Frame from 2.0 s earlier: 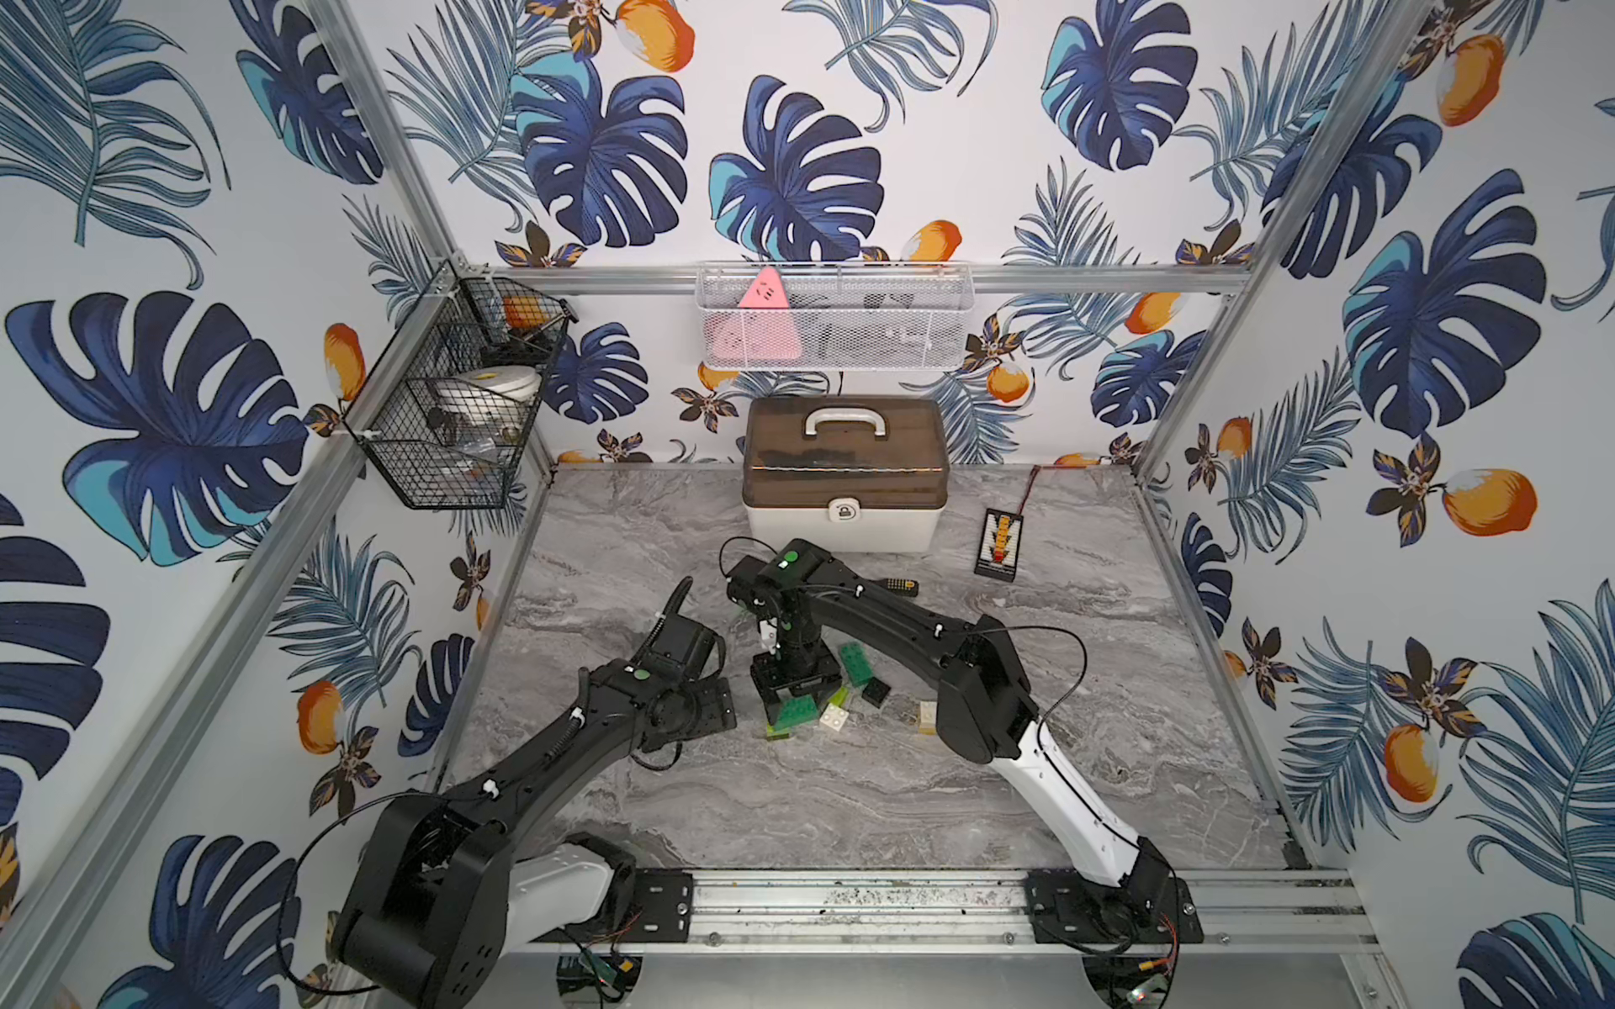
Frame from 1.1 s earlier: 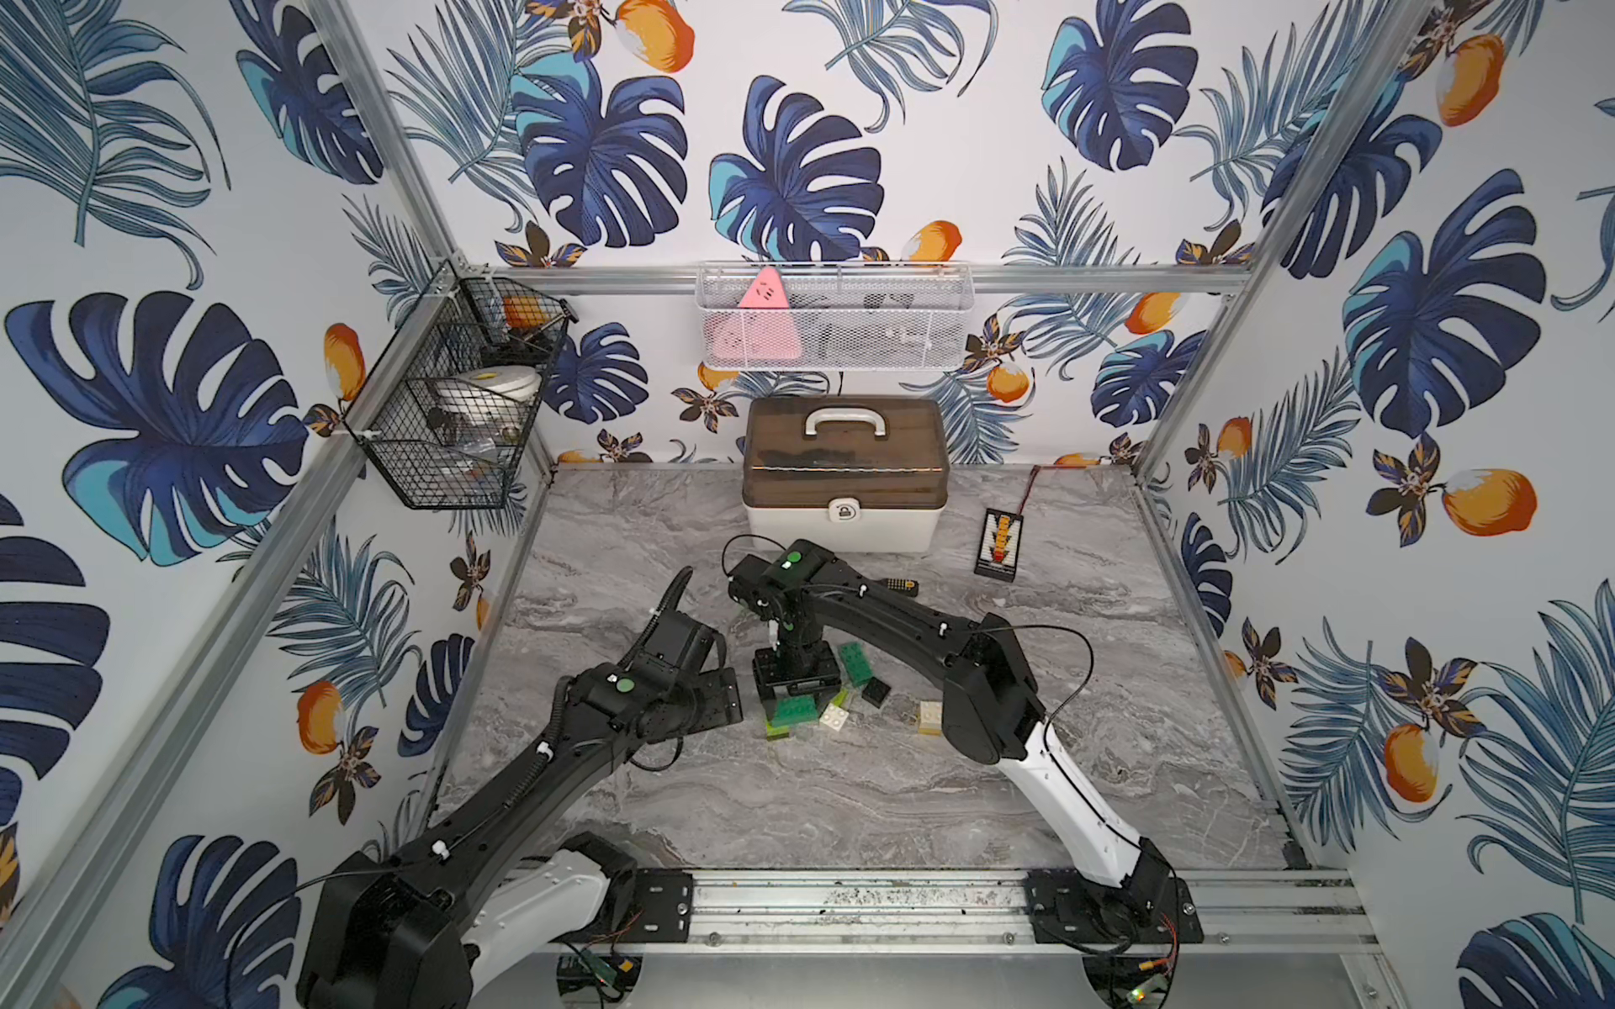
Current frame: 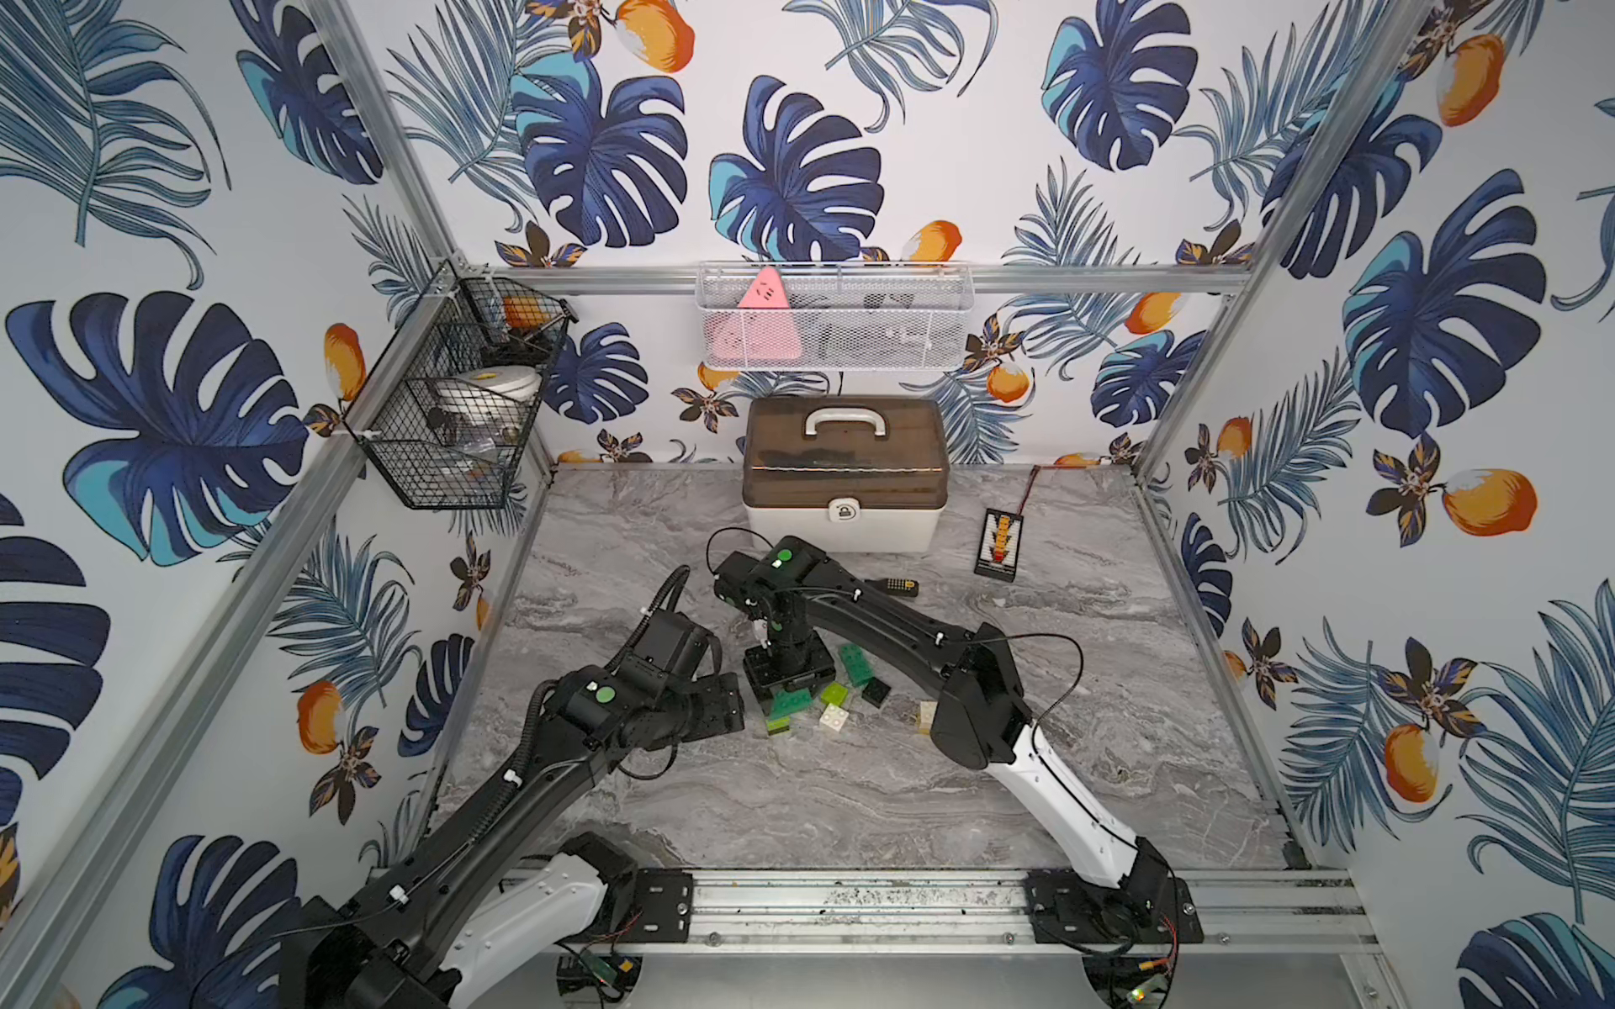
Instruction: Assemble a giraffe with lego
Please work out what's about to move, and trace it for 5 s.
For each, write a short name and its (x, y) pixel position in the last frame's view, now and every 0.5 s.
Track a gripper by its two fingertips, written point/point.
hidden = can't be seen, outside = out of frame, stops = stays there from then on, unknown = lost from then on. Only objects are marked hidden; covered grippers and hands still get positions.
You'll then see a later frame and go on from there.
green and lime lego piece: (787, 706) (787, 711) (787, 711) (787, 709) (787, 709) (792, 712) (802, 712) (815, 709) (853, 711) (883, 706) (902, 704)
robot's left gripper: (688, 719)/(743, 707) (690, 726)/(745, 714) (689, 728)/(745, 716) (689, 729)/(745, 717) (690, 728)/(746, 716) (690, 729)/(746, 717) (690, 730)/(746, 718) (693, 714)/(750, 706) (694, 716)/(751, 709) (695, 715)/(752, 709) (731, 716)/(790, 718)
robot's right gripper: (766, 711)/(807, 697) (768, 716)/(808, 701) (764, 716)/(805, 702) (767, 714)/(807, 702) (766, 714)/(807, 702) (773, 716)/(812, 701) (785, 725)/(824, 710) (795, 710)/(837, 699) (832, 712)/(876, 705) (861, 705)/(905, 703) (881, 701)/(925, 701)

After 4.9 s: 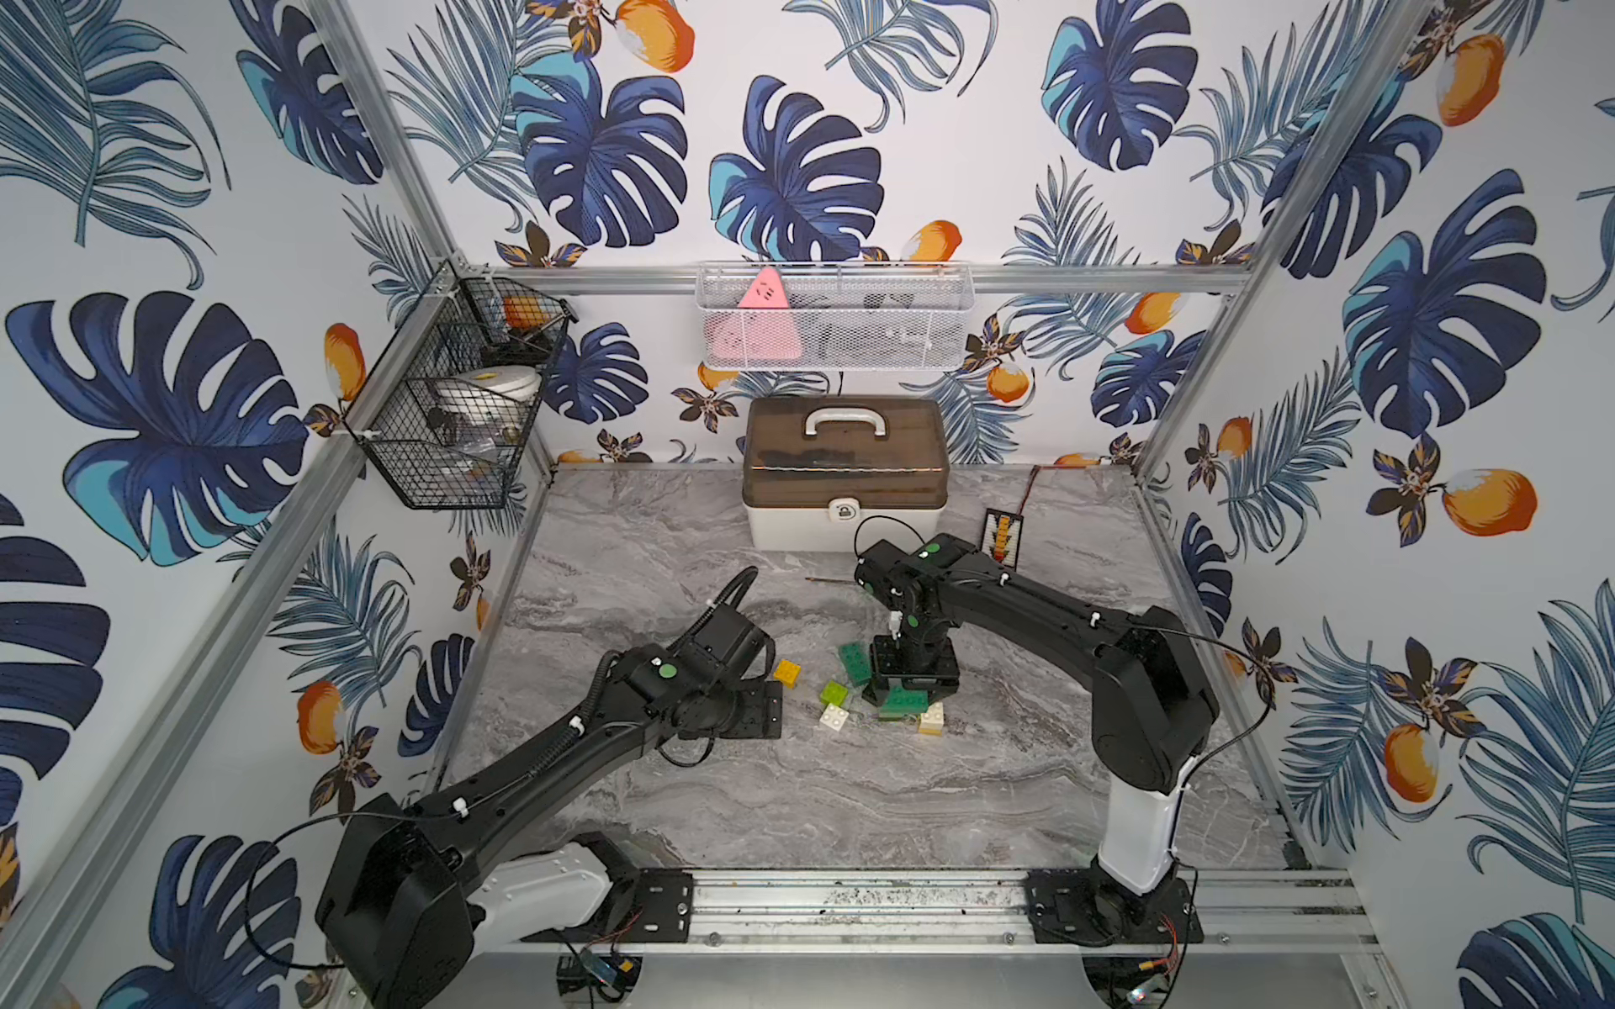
robot's left gripper: (720, 717)/(779, 716) (746, 717)/(804, 722) (759, 712)/(818, 720) stops
robot's right gripper: (881, 702)/(925, 702) (885, 703)/(928, 704) (890, 709)/(933, 710) (888, 709)/(931, 711) (889, 710)/(932, 712) (895, 718)/(938, 720) (901, 727)/(944, 727) (901, 728)/(945, 728) (900, 724)/(944, 725) (896, 712)/(945, 712) (893, 701)/(942, 702)

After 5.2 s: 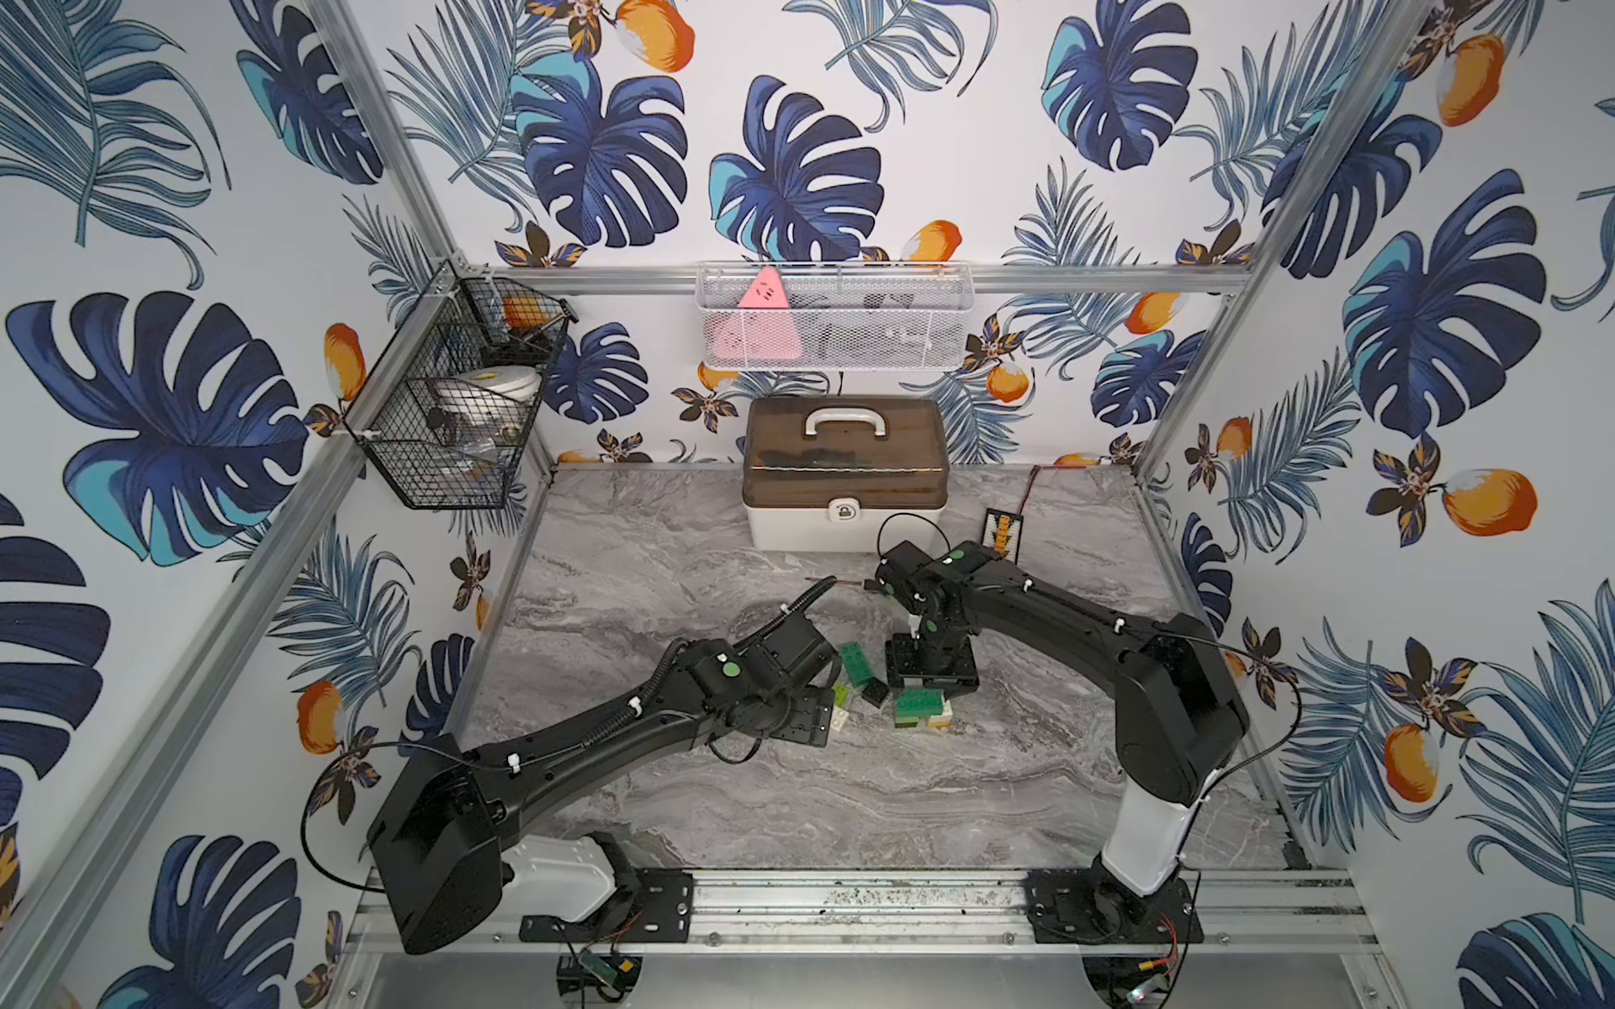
robot's left gripper: (764, 708)/(824, 720) (775, 710)/(834, 724) (786, 709)/(844, 725) (788, 709)/(847, 725) (789, 711)/(847, 728) (799, 709)/(857, 726) (801, 709)/(859, 725) (790, 695)/(849, 710) (795, 713)/(845, 735) (825, 711)/(846, 720) (846, 684)/(866, 691)
robot's right gripper: (896, 694)/(944, 696) (918, 698)/(955, 700) (927, 700)/(954, 703) (928, 707)/(949, 710) (920, 710)/(940, 714) (926, 710)/(946, 714) (928, 711)/(949, 717) (927, 675)/(974, 685) (950, 696)/(1003, 712) (964, 690)/(1016, 709) (969, 703)/(1021, 721)

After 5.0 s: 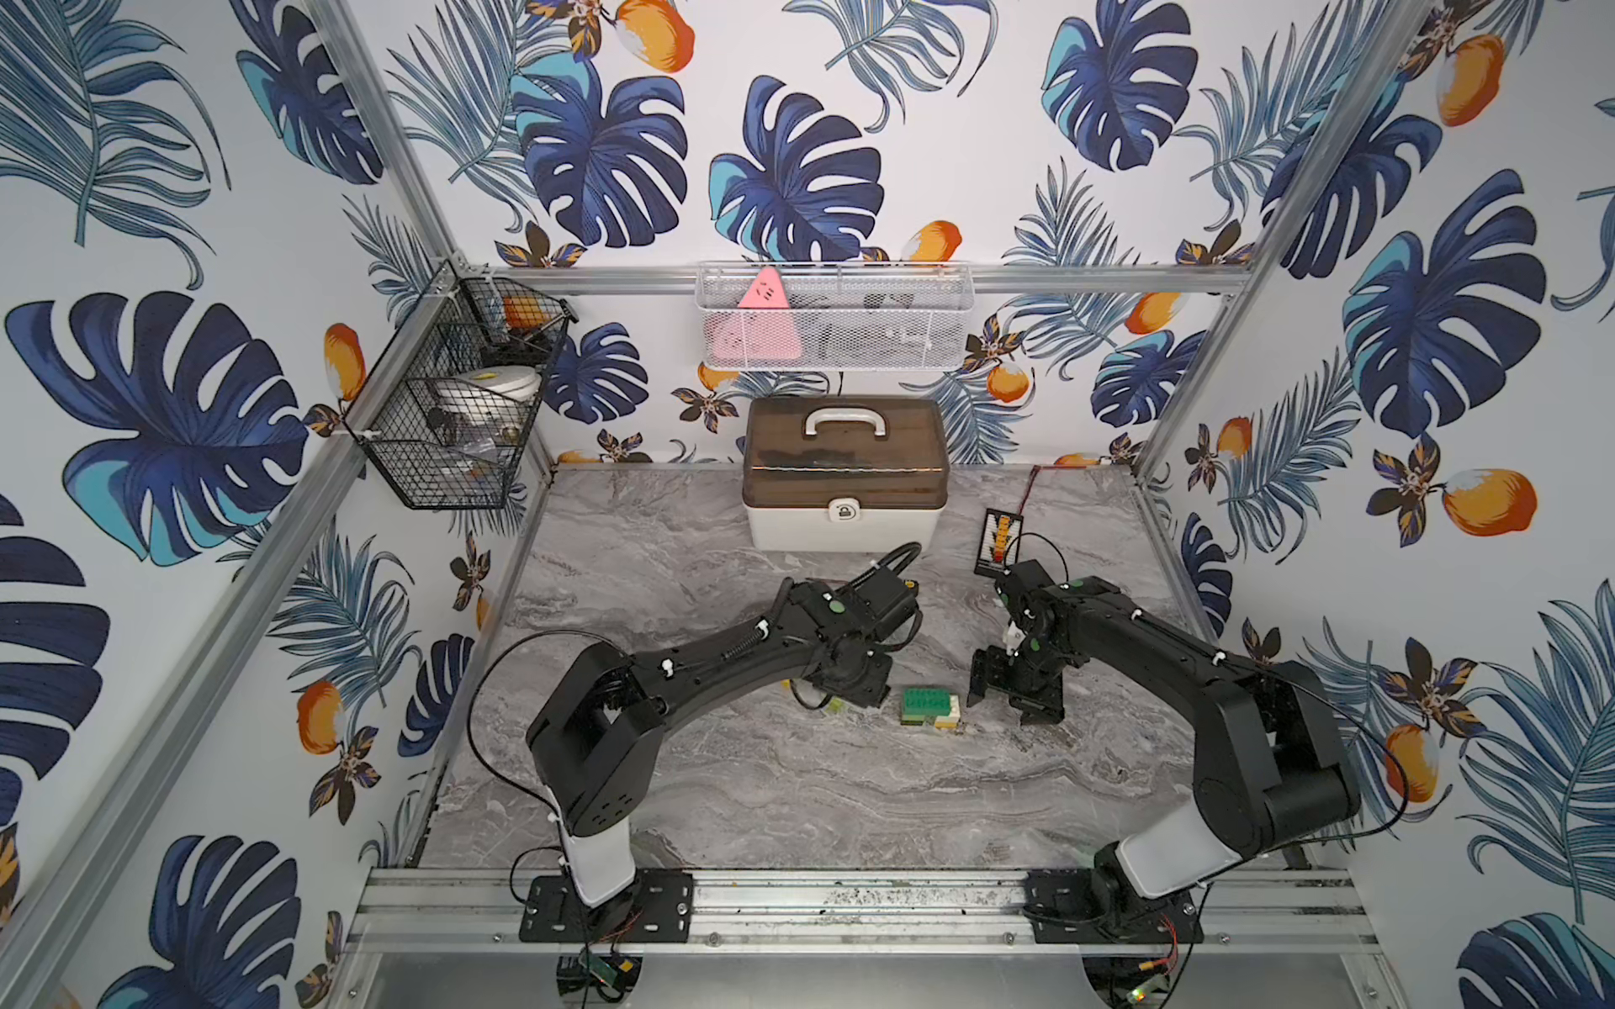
white lego brick: (853, 704) (891, 694) (898, 699) (906, 697) (910, 698) (913, 701) hidden hidden (916, 701) stops
robot's left gripper: (846, 684)/(866, 691) (890, 675)/(912, 681) (896, 682)/(918, 687) (907, 682)/(928, 686) (907, 685)/(928, 689) (907, 688)/(928, 693) (906, 690)/(927, 698) (907, 686)/(932, 695) (900, 682)/(943, 694) (810, 664)/(862, 662) (797, 680)/(847, 677)
robot's right gripper: (969, 703)/(1021, 721) (969, 720)/(1019, 737) (959, 722)/(1008, 739) (965, 700)/(1014, 718) (976, 687)/(1026, 707) (986, 682)/(1035, 704) (996, 673)/(1046, 697) (997, 669)/(1047, 692) (997, 667)/(1047, 690) (930, 662)/(979, 670) (913, 677)/(958, 679)

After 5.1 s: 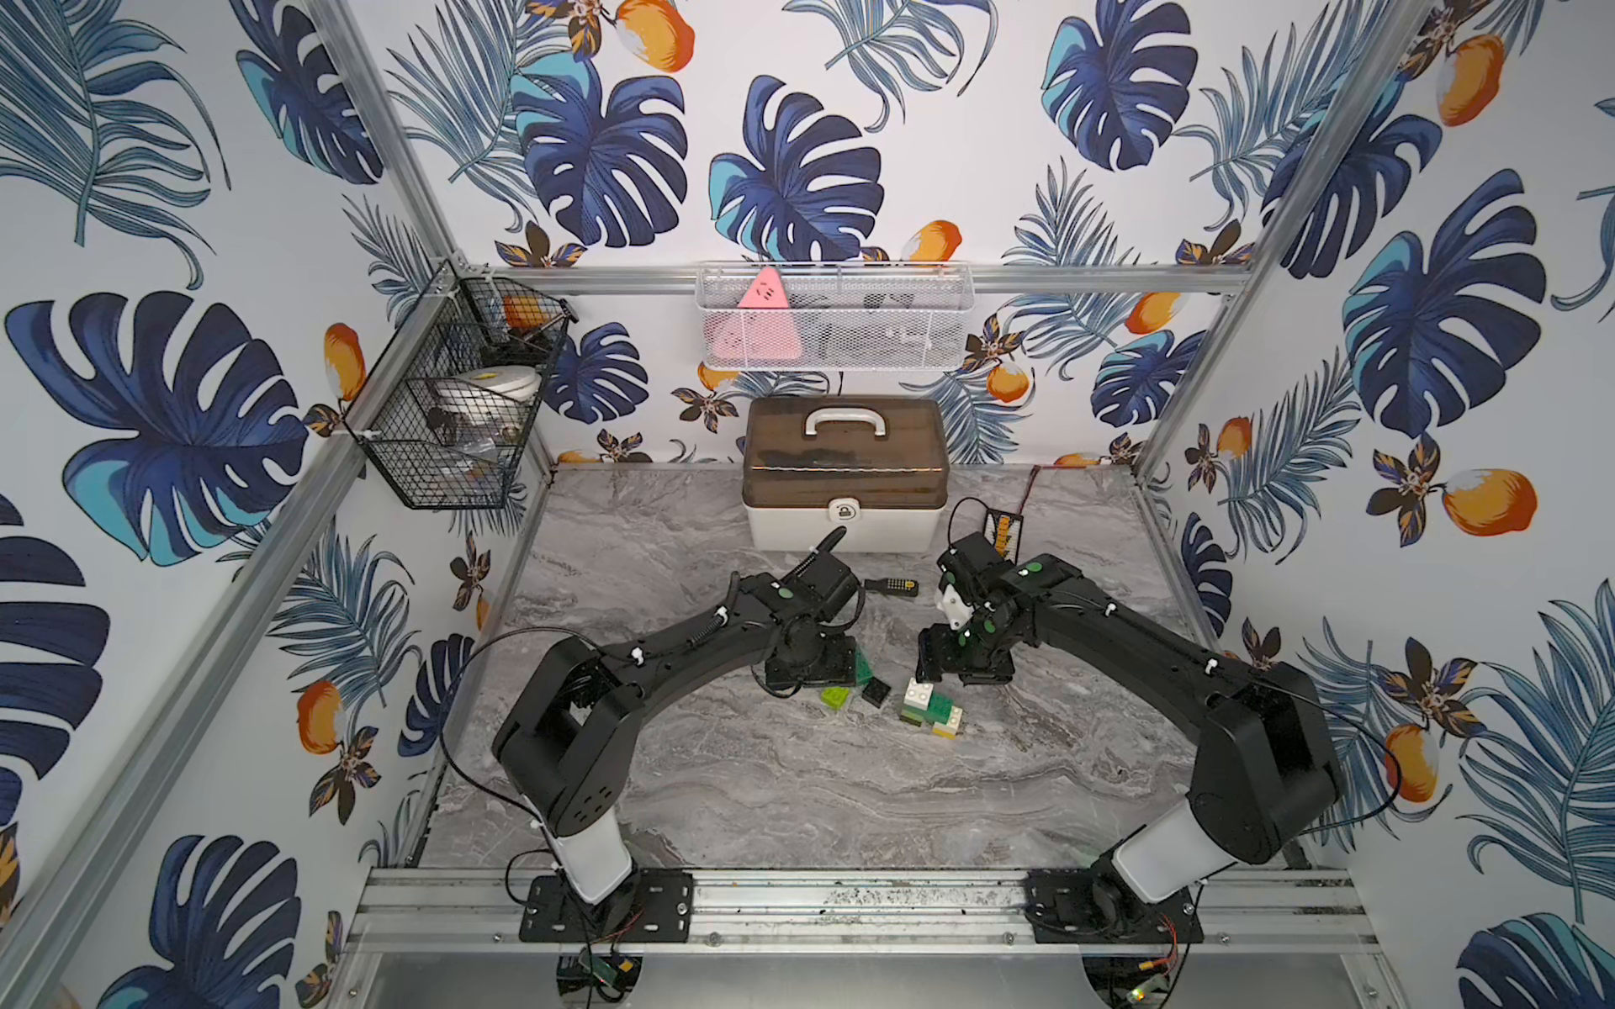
green and lime lego piece: (926, 711) (926, 711) (929, 714) (929, 714) (910, 722) (898, 726) stops
white lego brick: (918, 696) (918, 696) (918, 701) (916, 706) (897, 714) (886, 719) stops
yellow lego brick: hidden hidden hidden hidden hidden (786, 673) (789, 673) (820, 680) (872, 704) (886, 711) (887, 715)
robot's left gripper: (797, 680)/(847, 677) (800, 678)/(849, 675) (800, 678)/(850, 675) (800, 674)/(849, 672) (766, 662)/(815, 657) (757, 663)/(806, 667) (776, 673)/(793, 675) (826, 671)/(848, 675) (870, 690)/(893, 693) (881, 697)/(903, 700) (881, 703)/(903, 706)
robot's right gripper: (917, 678)/(962, 680) (923, 688)/(968, 689) (923, 696)/(968, 697) (917, 700)/(960, 698) (895, 717)/(938, 712) (879, 693)/(925, 689) (911, 651)/(959, 657) (934, 691)/(992, 699) (955, 688)/(1016, 706) stops

